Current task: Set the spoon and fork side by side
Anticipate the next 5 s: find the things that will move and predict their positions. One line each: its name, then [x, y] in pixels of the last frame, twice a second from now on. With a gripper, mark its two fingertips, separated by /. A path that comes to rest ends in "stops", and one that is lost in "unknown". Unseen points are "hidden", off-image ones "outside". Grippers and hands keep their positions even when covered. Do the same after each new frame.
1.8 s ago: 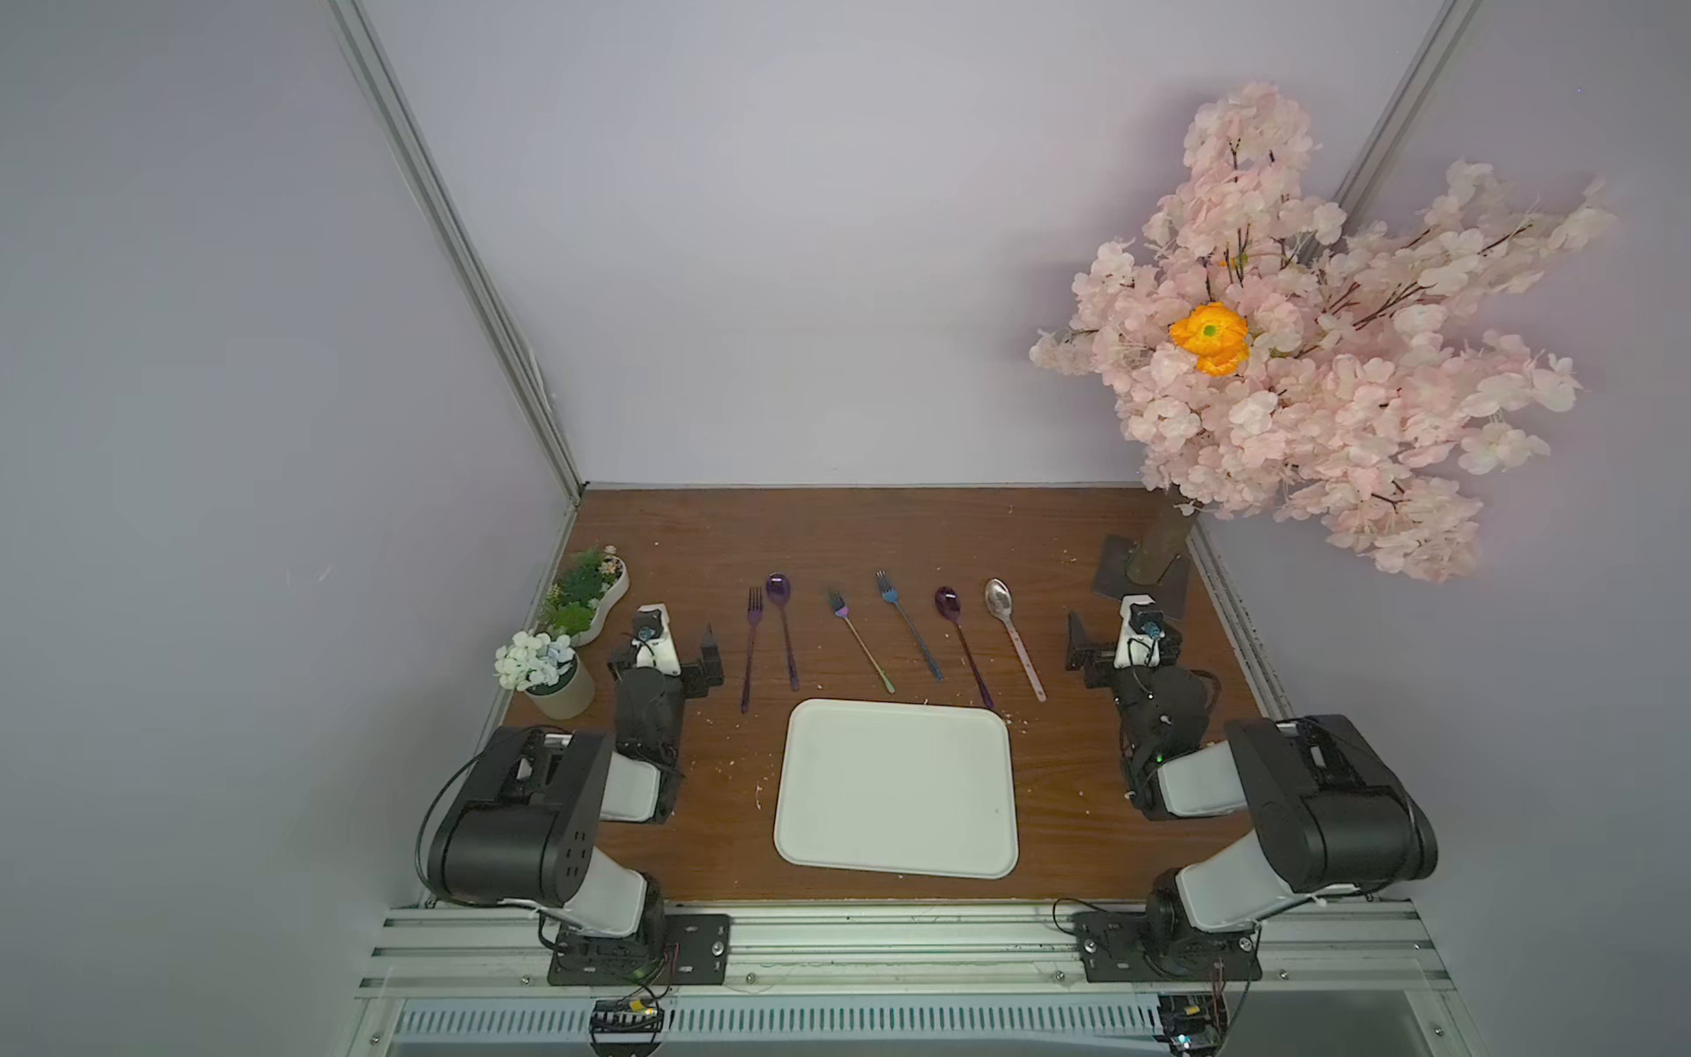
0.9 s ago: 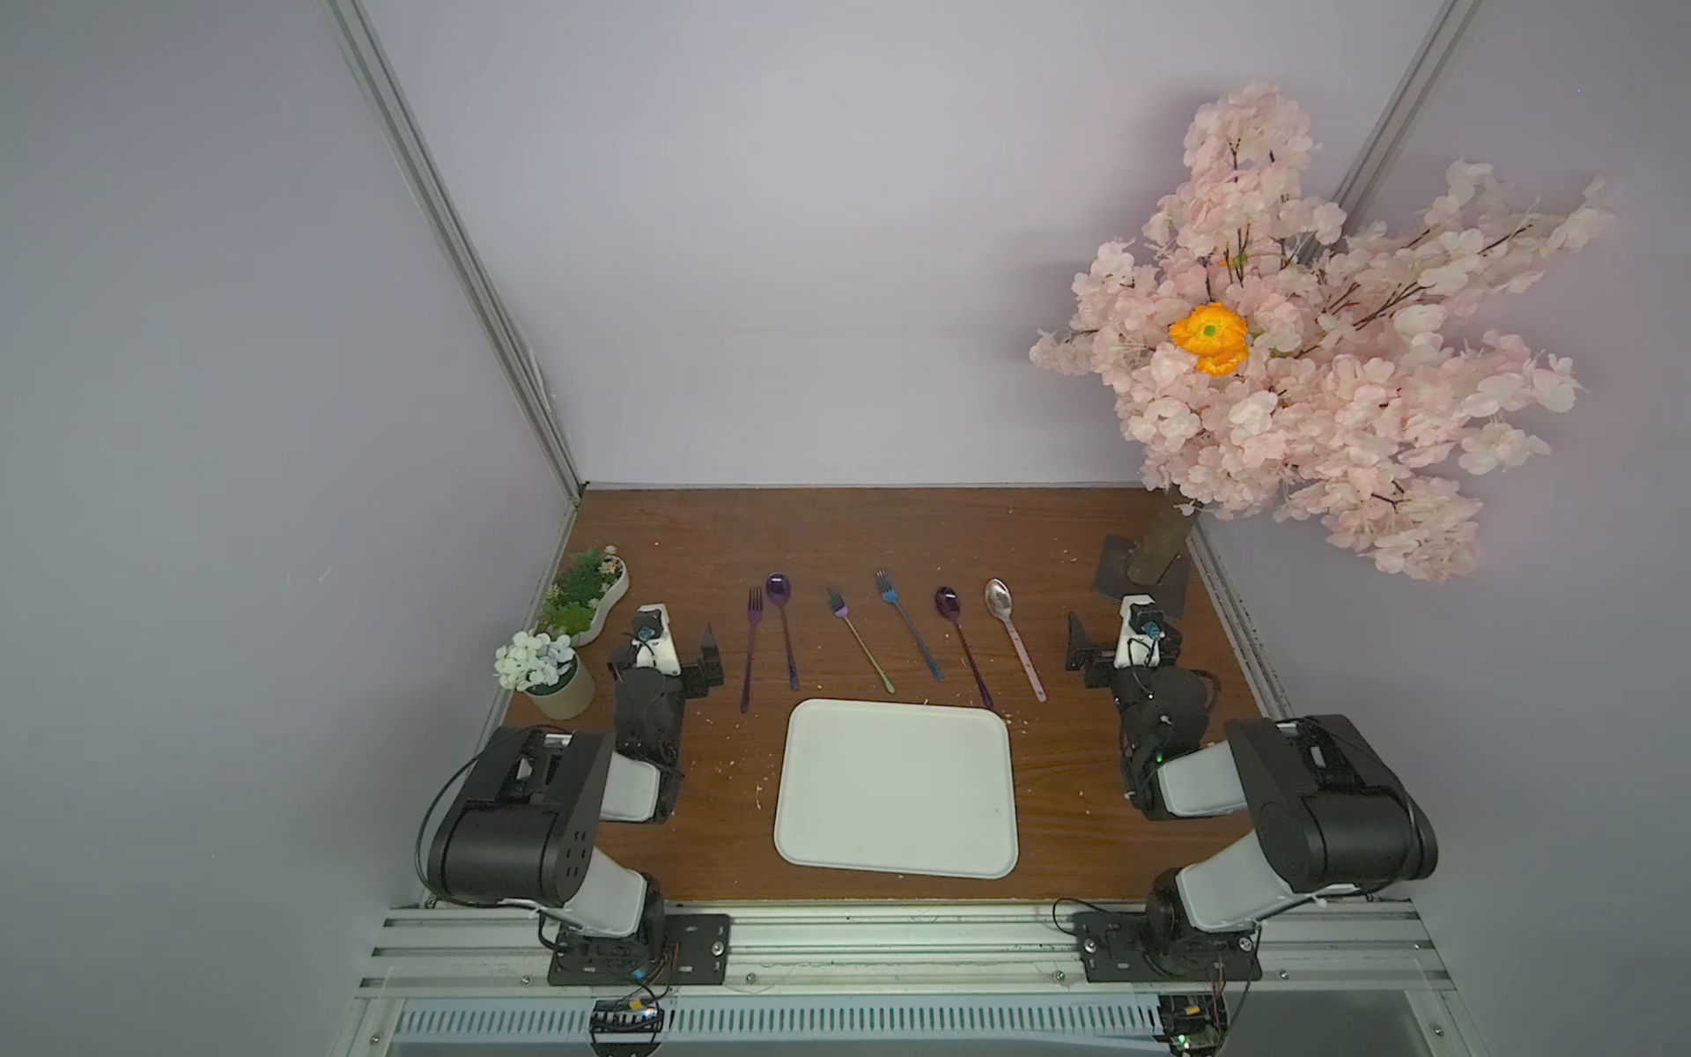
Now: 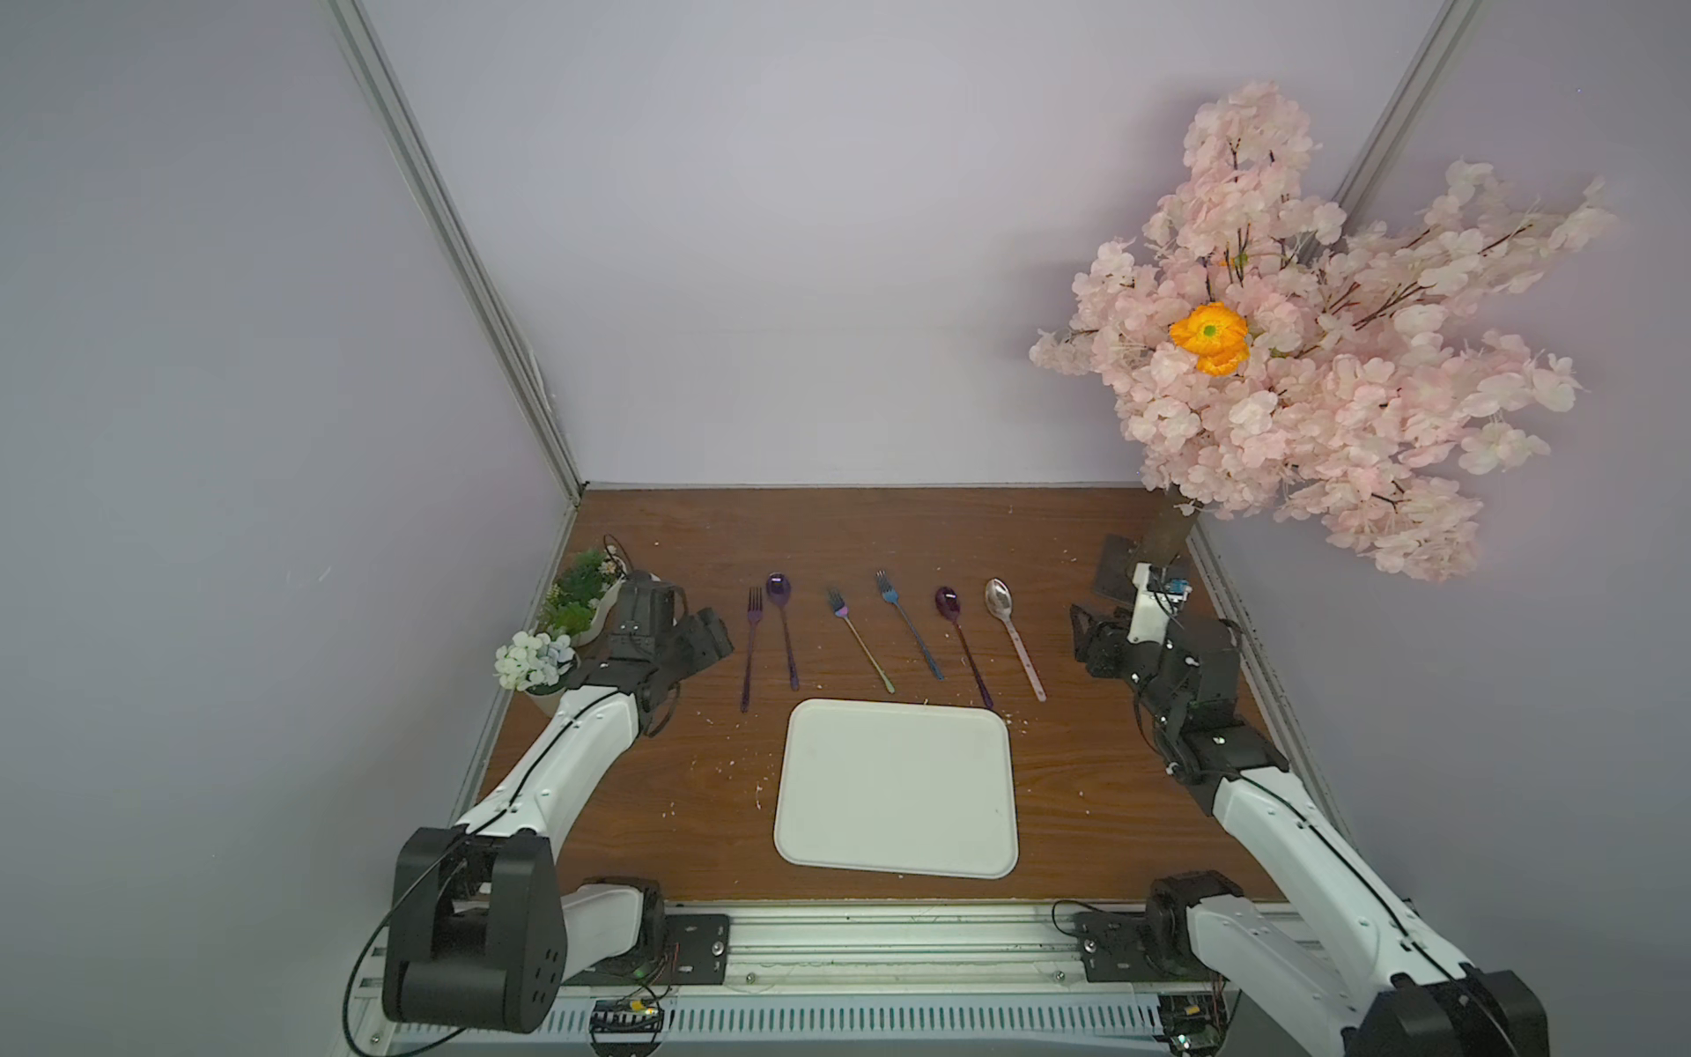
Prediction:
dark purple fork: [750, 647] [750, 647] [750, 647] [750, 647] [750, 647] [749, 650] [748, 653] [765, 673] [824, 748] [806, 769] [806, 753]
robot's left gripper: [679, 653]/[727, 629] [732, 659]/[762, 647] [746, 627]/[768, 622] [746, 640]/[763, 637] [747, 633]/[759, 632] [750, 629]/[755, 629] [750, 634]/[750, 634] [757, 641]/[757, 641] [829, 722]/[829, 722] [809, 741]/[809, 741] [812, 726]/[812, 726]
robot's right gripper: [1072, 607]/[1110, 611] [990, 620]/[1023, 620] [971, 621]/[995, 621] [969, 623]/[991, 623] [967, 624]/[987, 624] [966, 628]/[985, 628] [966, 629]/[983, 629] [965, 630]/[982, 629] [968, 640]/[986, 639] [971, 653]/[989, 653] [975, 654]/[993, 653]

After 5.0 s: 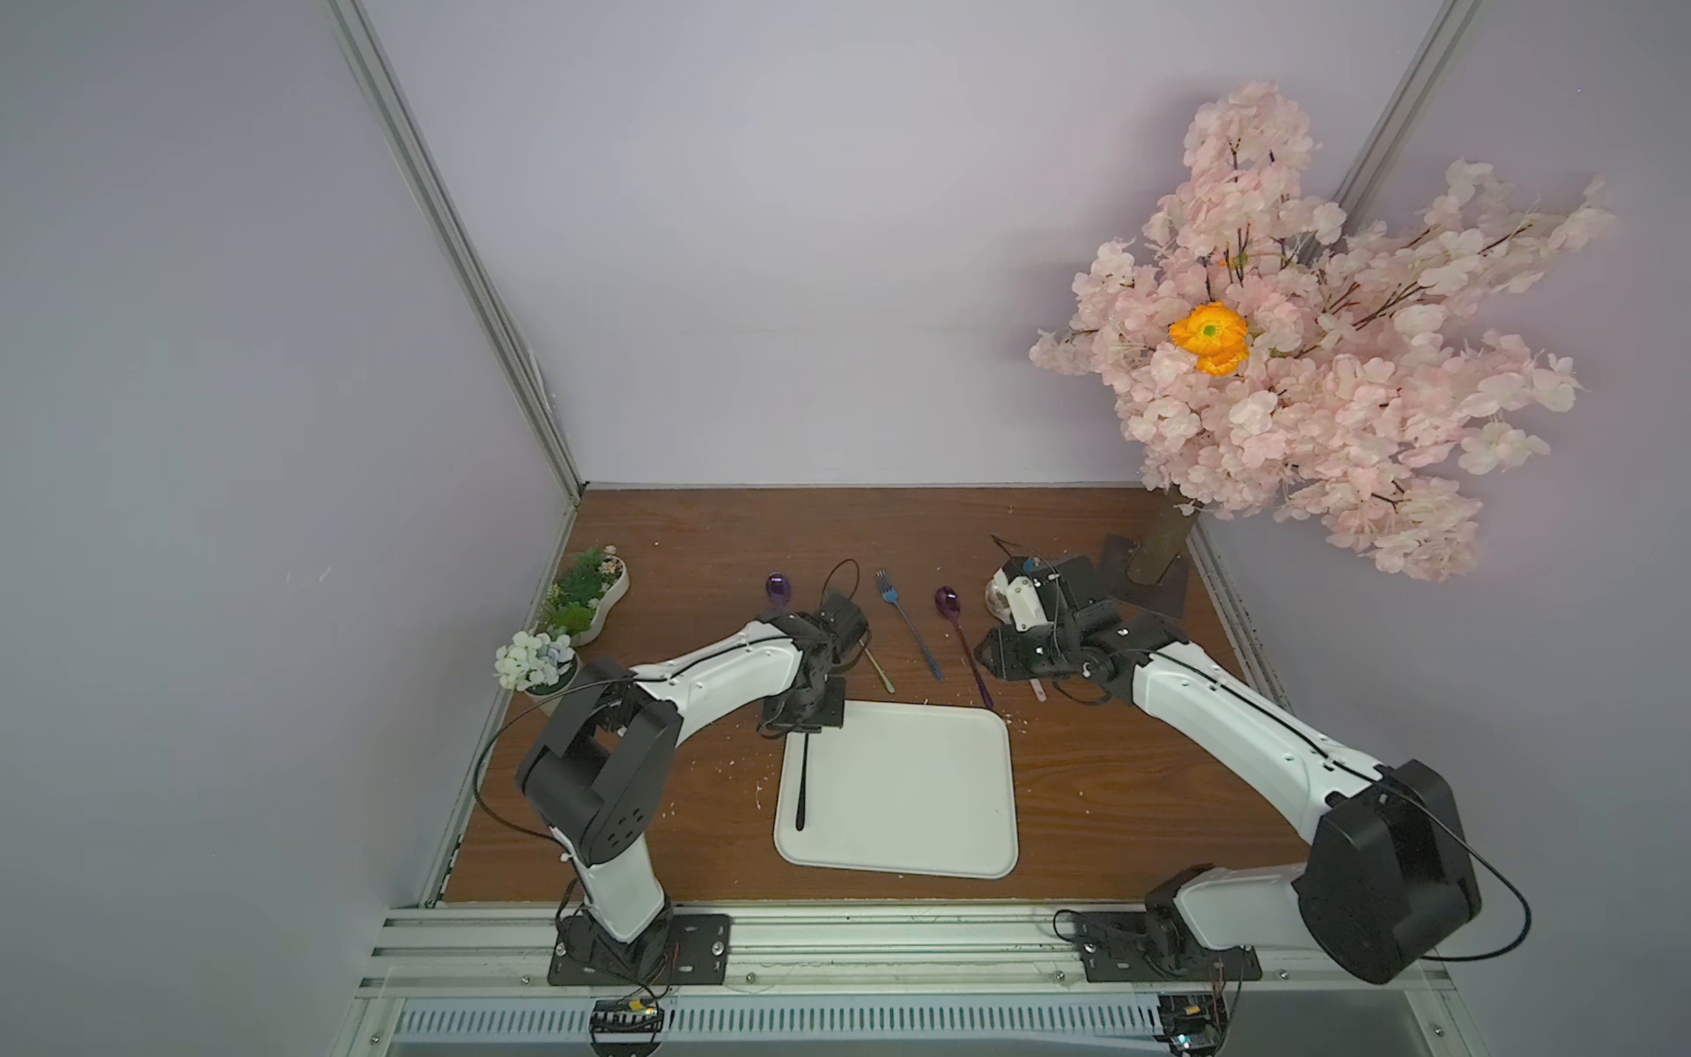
dark purple spoon: [782, 626] [782, 626] [782, 626] [782, 626] [782, 626] [782, 626] [781, 626] [779, 625] [777, 624] [773, 629] [803, 676]
robot's left gripper: [812, 726]/[812, 726] [809, 742]/[809, 742] [807, 746]/[813, 746] [806, 736]/[833, 735] [795, 637]/[823, 632] [772, 625]/[796, 621] [773, 623]/[793, 621] [779, 626]/[782, 626] [778, 624]/[778, 624] [772, 601]/[772, 601] [807, 686]/[807, 686]

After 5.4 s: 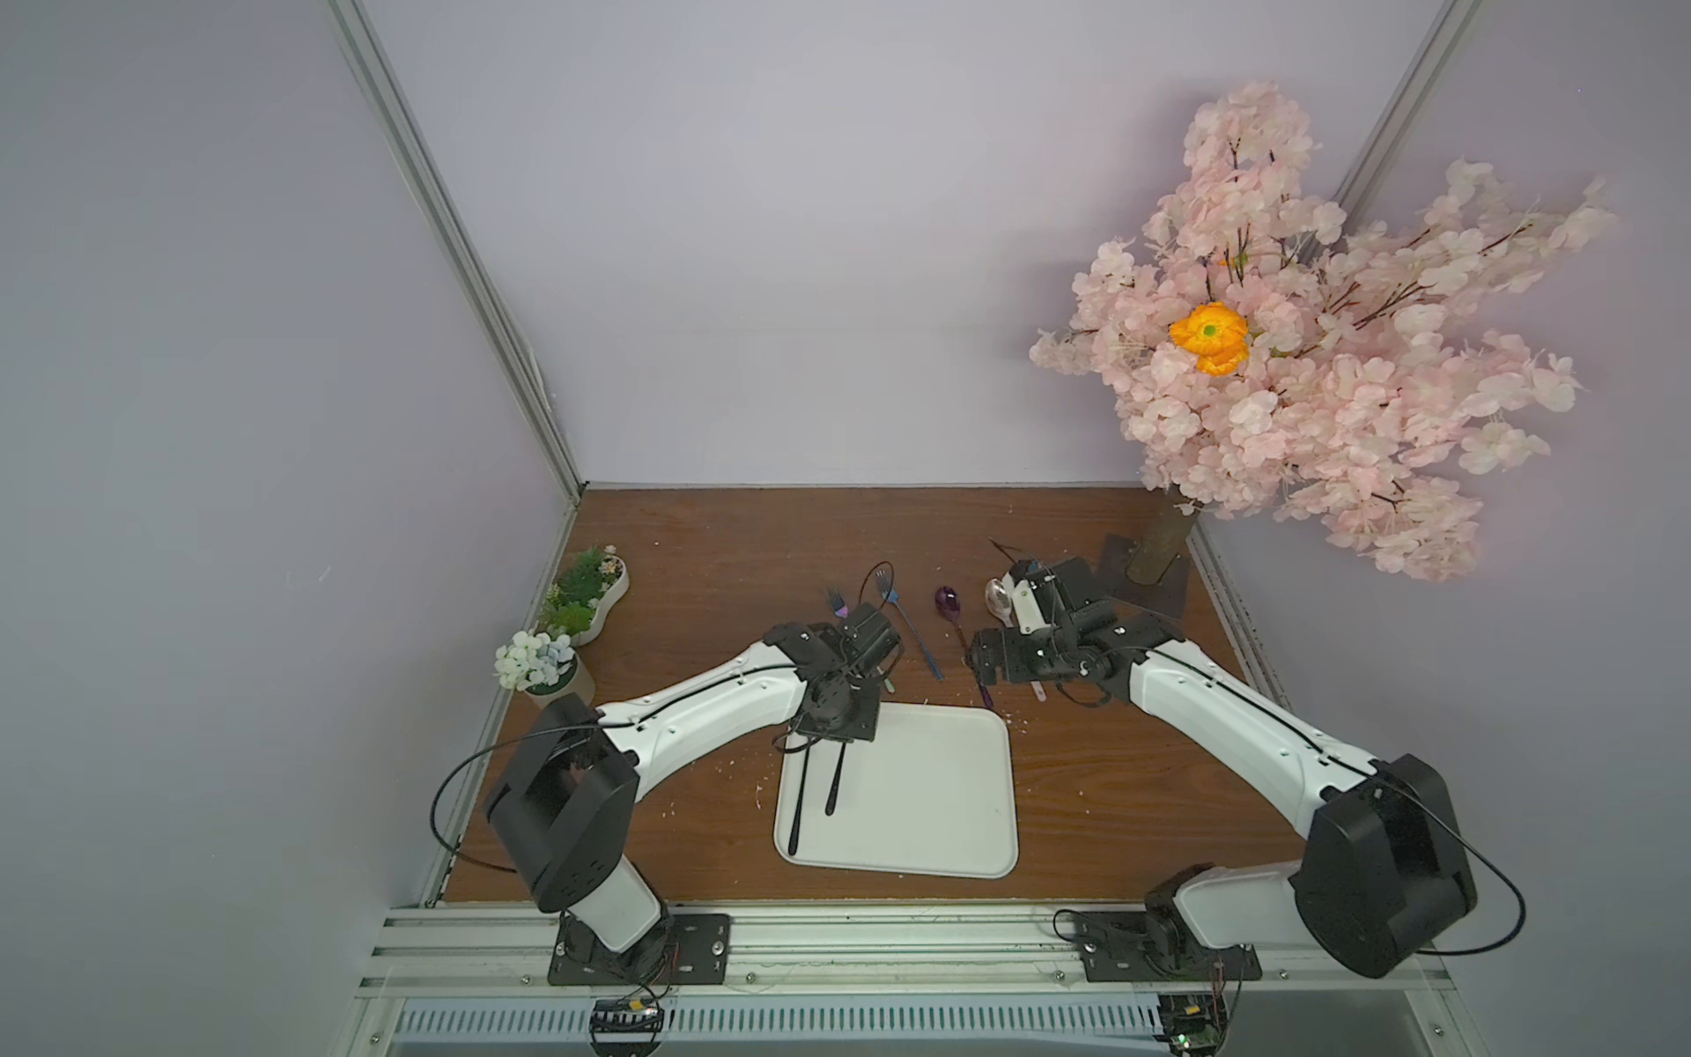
dark purple spoon: [845, 735] [835, 757] [834, 765] stops
robot's left gripper: [851, 727]/[851, 727] [837, 753]/[837, 753] [838, 758]/[838, 758] [834, 764]/[834, 764] [832, 766]/[836, 766] [828, 767]/[840, 768] [811, 677]/[861, 675] [683, 657]/[745, 632] [671, 674]/[734, 649] stops
robot's right gripper: [968, 658]/[1026, 655] [969, 659]/[1028, 656] [970, 663]/[1028, 659] [970, 667]/[1029, 663] [970, 667]/[1029, 663] [971, 668]/[1029, 664] [962, 657]/[1017, 650] [848, 642]/[884, 626] [830, 645]/[860, 630] [840, 643]/[863, 632] [846, 636]/[861, 628]

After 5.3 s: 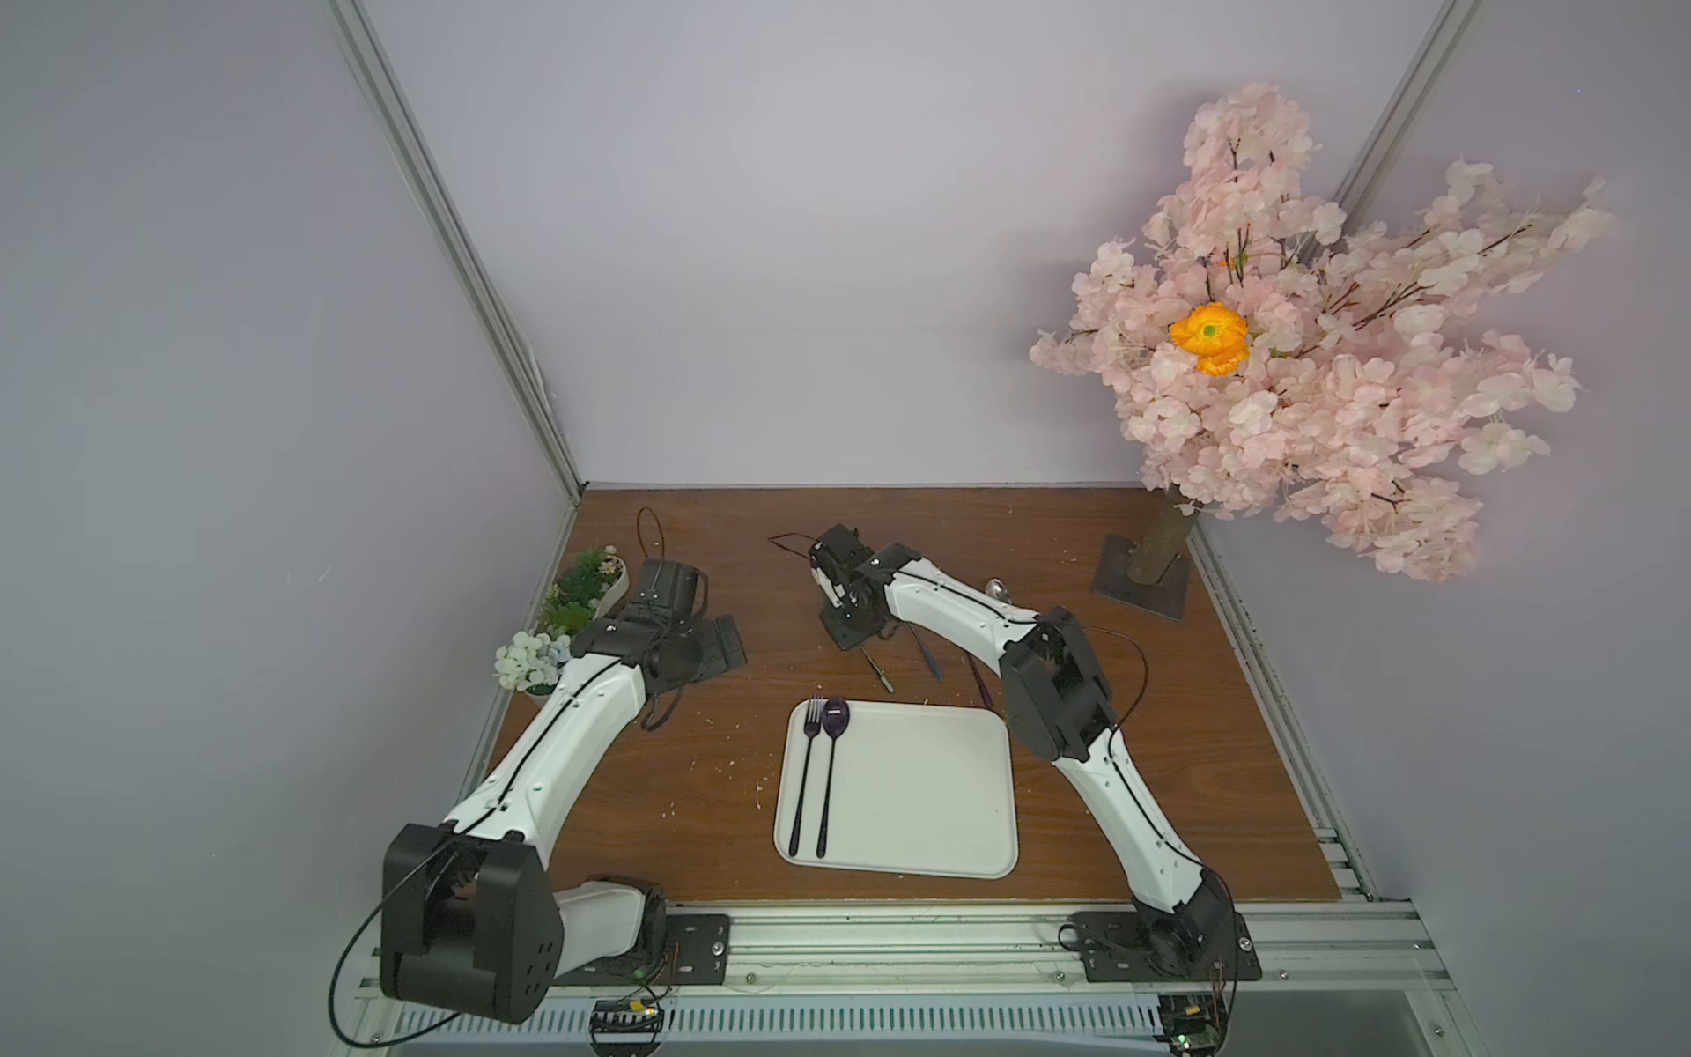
iridescent fork: [856, 642] [856, 621] [857, 613] [858, 613] [856, 610] [856, 610] [861, 600] [870, 582] [878, 564] [878, 571] [875, 615]
robot's left gripper: [669, 672]/[733, 648] [667, 671]/[731, 647] [667, 671]/[731, 648] [669, 673]/[733, 649] [674, 674]/[737, 649] [690, 668]/[750, 644] [763, 600]/[800, 577] [856, 559]/[869, 551] [886, 576]/[892, 571] [896, 576]/[897, 574] [882, 611]/[882, 611]
robot's right gripper: [849, 632]/[854, 629] [847, 595]/[847, 595] [836, 597]/[857, 588] [839, 616]/[861, 604] [843, 606]/[856, 600] [845, 597]/[845, 597] [846, 547]/[846, 547] [867, 530]/[867, 530] [870, 523]/[870, 523] [872, 528]/[872, 528] [883, 531]/[885, 546]

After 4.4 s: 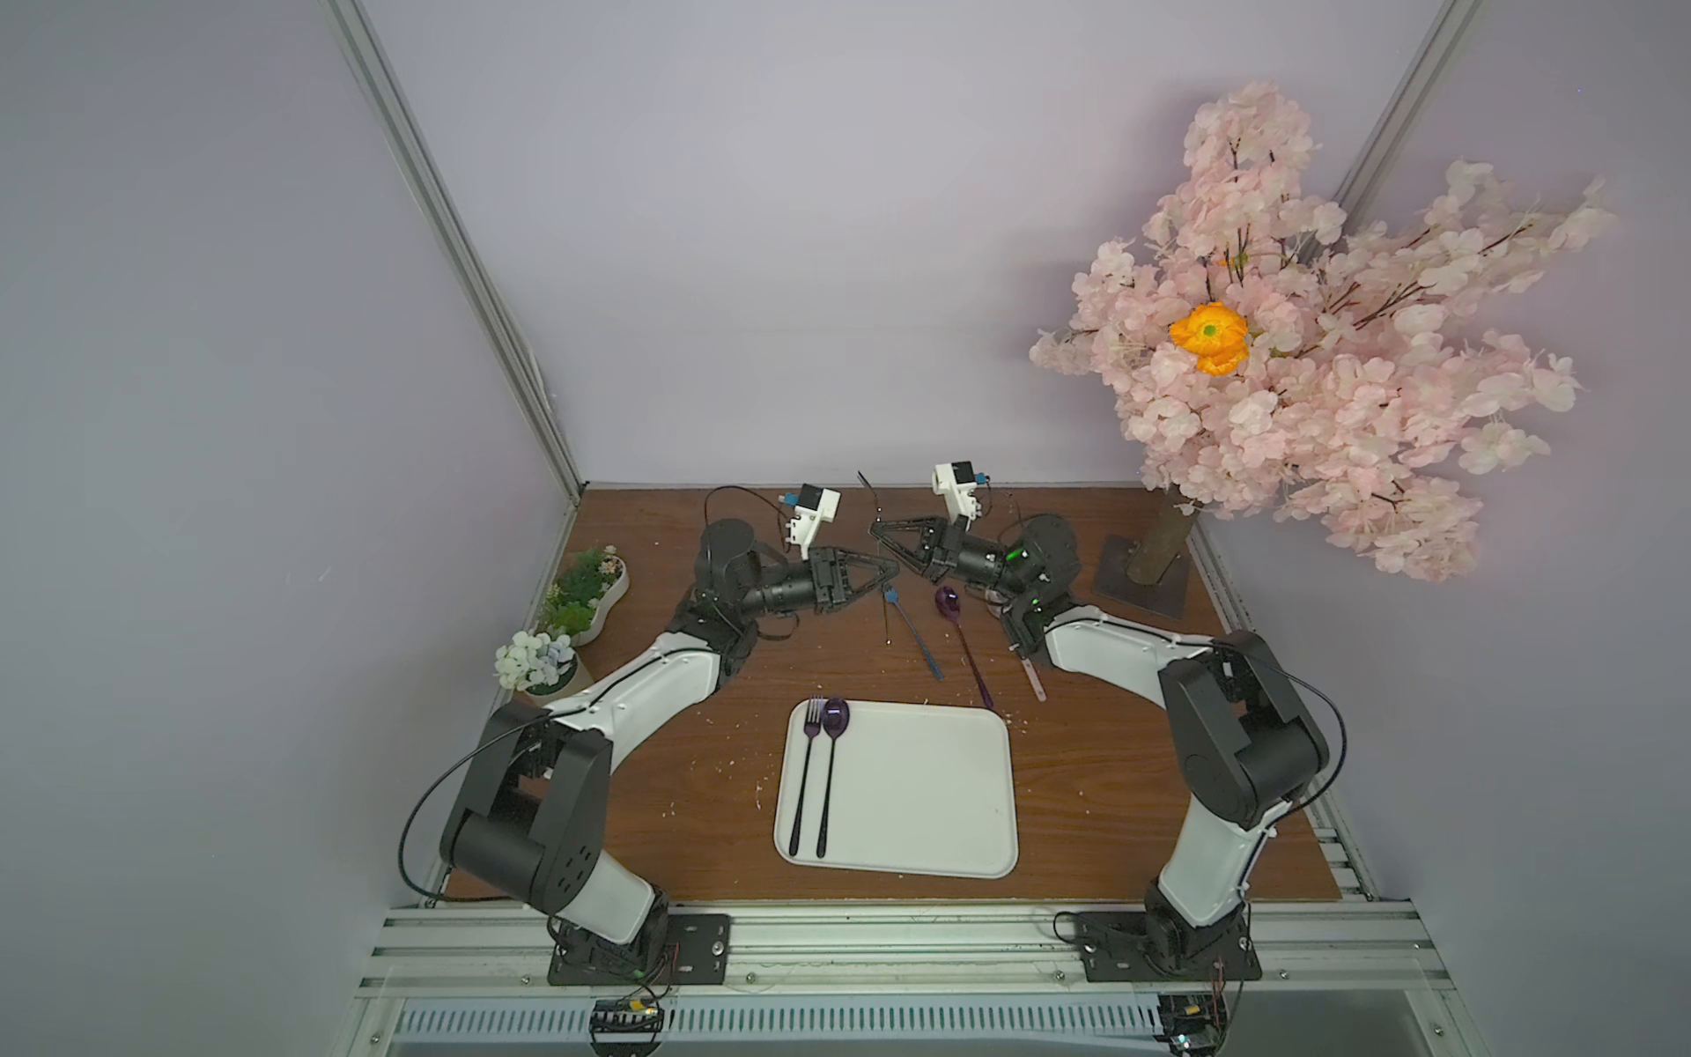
iridescent fork: [880, 568] [872, 581] [885, 750] [864, 775] stops
robot's left gripper: [895, 574]/[897, 572] [886, 593]/[886, 592] [891, 767]/[892, 767] [874, 785]/[875, 785] [871, 792]/[873, 792] [868, 801]/[870, 801] [862, 808]/[866, 808] [863, 805]/[872, 805] [865, 805]/[869, 805] [859, 803]/[878, 802] [822, 689]/[859, 677]
robot's right gripper: [872, 529]/[872, 529] [875, 531]/[874, 541] [955, 565]/[981, 577] [978, 610]/[1008, 616] [984, 622]/[1015, 628] [983, 623]/[1014, 628] stops

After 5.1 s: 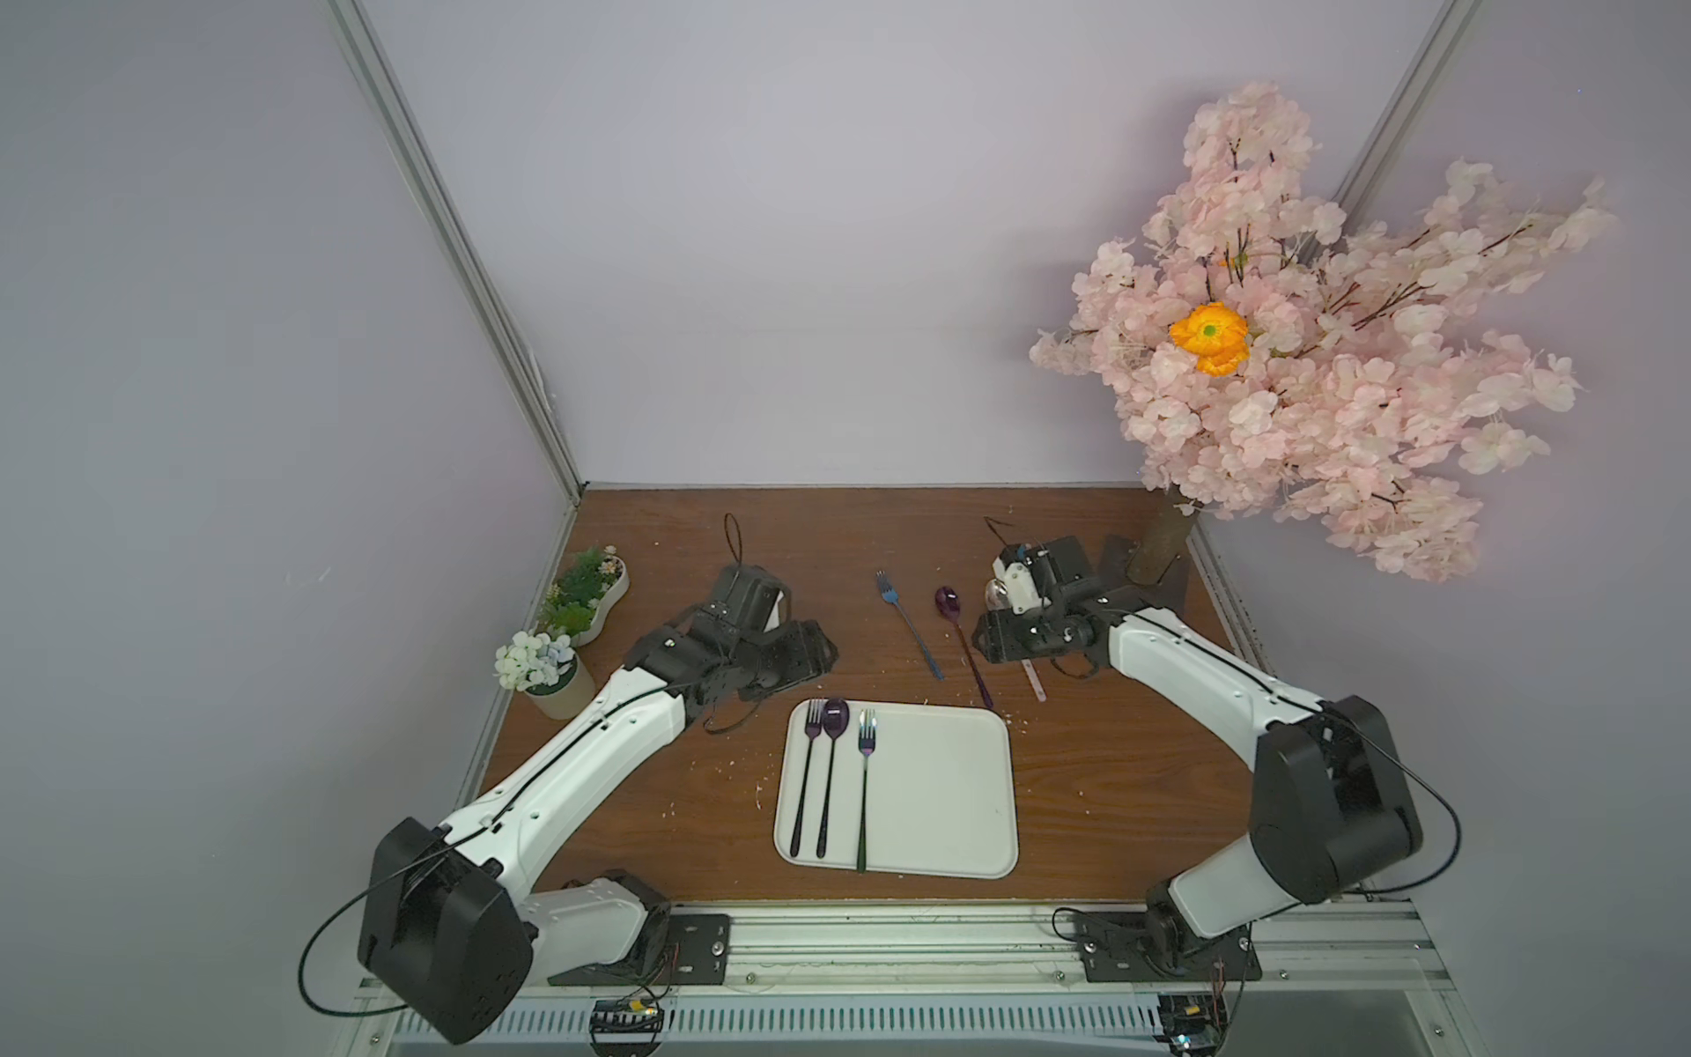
magenta spoon: [964, 642] [964, 642] [964, 642] [959, 643] [958, 627] [949, 616] [929, 622] [909, 629] stops
robot's left gripper: [800, 670]/[838, 655] [747, 680]/[792, 660] [741, 682]/[788, 662] [737, 683]/[785, 664] [731, 684]/[781, 667] [723, 691]/[775, 675] stops
robot's right gripper: [974, 639]/[1012, 635] [945, 626]/[976, 621] [945, 632]/[966, 627] [948, 625]/[951, 624] [956, 612]/[956, 612] [933, 593]/[933, 593] [924, 638]/[940, 637] [887, 632]/[908, 630] [888, 651]/[910, 653] [887, 638]/[905, 642] [889, 629]/[898, 632]

